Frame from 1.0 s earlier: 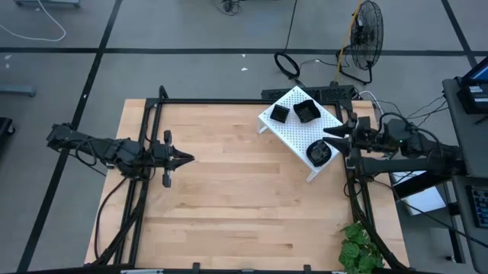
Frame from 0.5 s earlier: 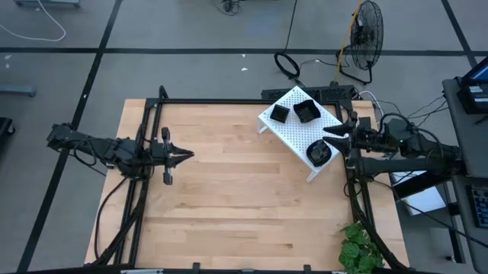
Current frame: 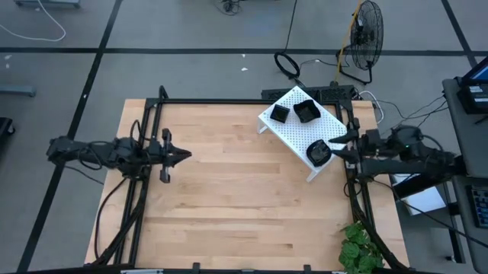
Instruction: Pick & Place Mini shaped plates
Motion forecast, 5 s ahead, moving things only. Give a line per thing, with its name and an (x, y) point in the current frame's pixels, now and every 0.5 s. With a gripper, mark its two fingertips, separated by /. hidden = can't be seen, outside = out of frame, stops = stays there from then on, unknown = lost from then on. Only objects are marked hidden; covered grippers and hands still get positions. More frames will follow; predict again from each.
black round mini plate: (319, 153) (319, 153) (314, 152) (303, 152) stops
robot's right gripper: (333, 149)/(331, 140) (319, 156)/(318, 148) (316, 170)/(313, 163) (321, 183)/(316, 175) (311, 179)/(308, 172) (323, 189)/(317, 182) (331, 209)/(324, 202) (337, 215)/(330, 208) (334, 217)/(327, 210) stops

